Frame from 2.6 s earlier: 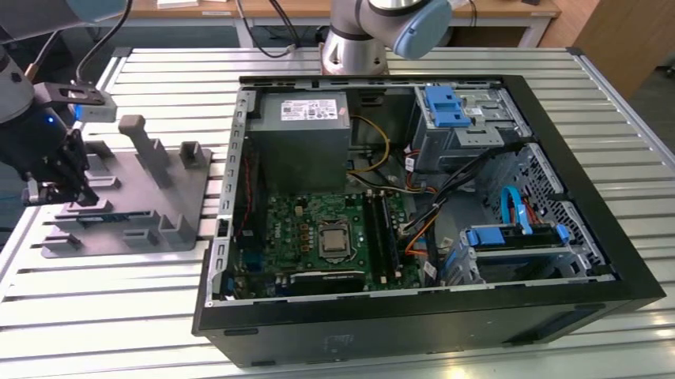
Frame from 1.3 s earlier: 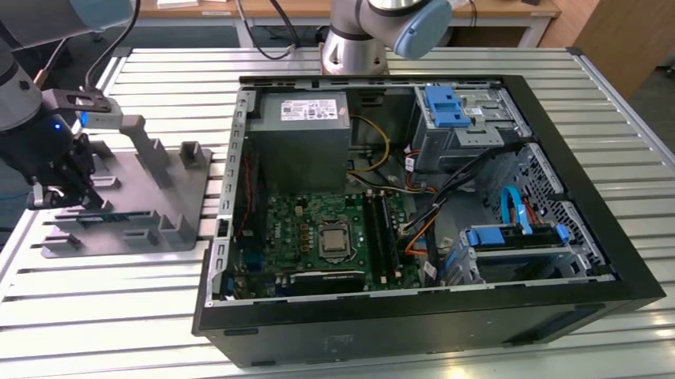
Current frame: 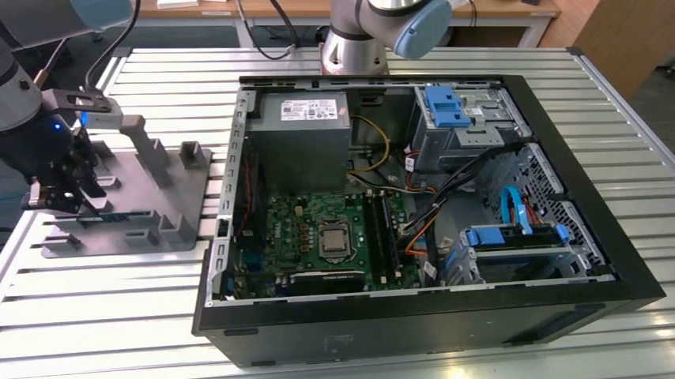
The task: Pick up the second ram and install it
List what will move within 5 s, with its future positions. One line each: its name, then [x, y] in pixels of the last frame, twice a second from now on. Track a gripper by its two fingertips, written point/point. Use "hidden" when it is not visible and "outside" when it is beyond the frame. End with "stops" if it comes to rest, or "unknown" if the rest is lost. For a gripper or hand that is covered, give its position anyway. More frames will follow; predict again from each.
gripper: [105, 193]/[99, 209] [105, 192]/[98, 210] [106, 193]/[99, 211] [107, 194]/[99, 212] [107, 196]/[100, 213] [108, 197]/[101, 215] [109, 199]/[102, 217] [111, 201]/[105, 219] stops

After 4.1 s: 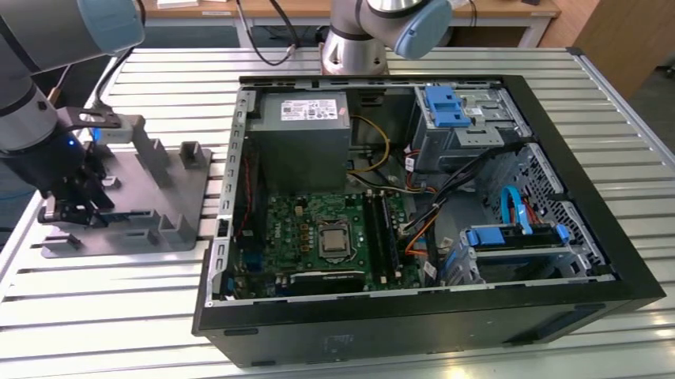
RAM stick: [103, 218] [103, 218] [103, 217] [103, 216] [102, 216] [102, 216] [102, 215] [100, 214] [98, 208] [97, 203] [95, 200]
gripper: [113, 203]/[107, 221] [114, 204]/[107, 221] [113, 206]/[108, 219] [111, 211]/[110, 214] [111, 212]/[111, 214] [112, 212]/[111, 214] [112, 212]/[111, 214] [110, 210]/[109, 212] [105, 202]/[104, 205] [102, 198]/[101, 200] [99, 194]/[98, 196]

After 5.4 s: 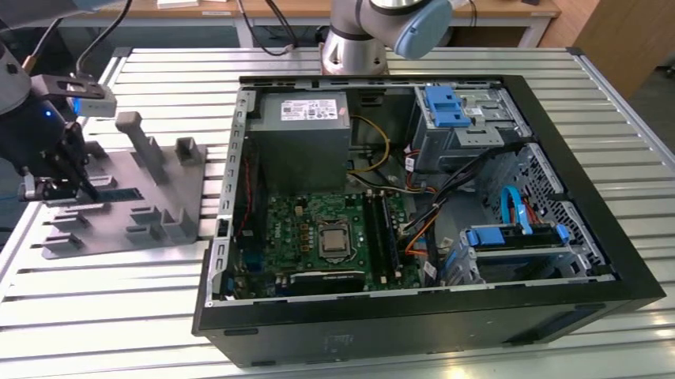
RAM stick: [94, 198] [92, 195] [90, 193] [89, 191] [86, 188] [85, 186] [83, 184] [81, 182] [79, 179] [77, 178] [75, 175]
gripper: [97, 192]/[96, 194] [96, 189]/[95, 192] [94, 187]/[94, 190] [93, 185]/[92, 188] [91, 183]/[90, 186] [90, 181]/[89, 183] [88, 179]/[87, 181] [86, 176]/[85, 179] [84, 174]/[83, 176] [83, 172]/[82, 174] [81, 170]/[80, 172]

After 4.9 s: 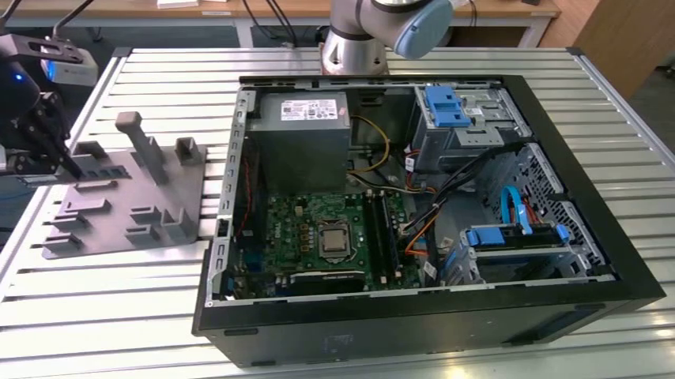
RAM stick: [75, 176] [74, 174] [72, 172] [70, 170] [68, 168] [66, 165] [63, 163] [61, 160] [59, 157] [57, 155] [55, 153]
gripper: [81, 170]/[80, 172] [80, 168]/[79, 170] [78, 166]/[77, 169] [77, 164]/[76, 167] [76, 162]/[75, 165] [73, 159]/[72, 161] [70, 156]/[69, 158] [68, 153]/[67, 155] [67, 150]/[65, 153] stops

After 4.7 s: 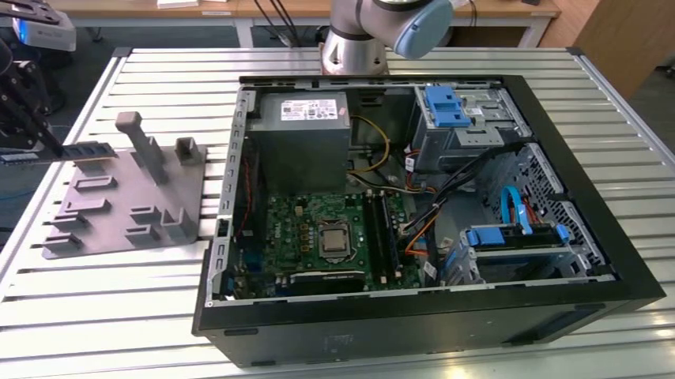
RAM stick: [56, 154] [54, 152] [53, 151] [50, 147] [46, 142] [42, 137] [38, 131] [34, 123] [31, 118] stops
gripper: [64, 147]/[63, 150] [63, 146]/[62, 148] [62, 144]/[61, 147] [60, 140]/[58, 143] [56, 135]/[54, 138] [51, 130]/[50, 132] [46, 123]/[45, 126] [40, 116]/[39, 118] [35, 109]/[33, 112] stops

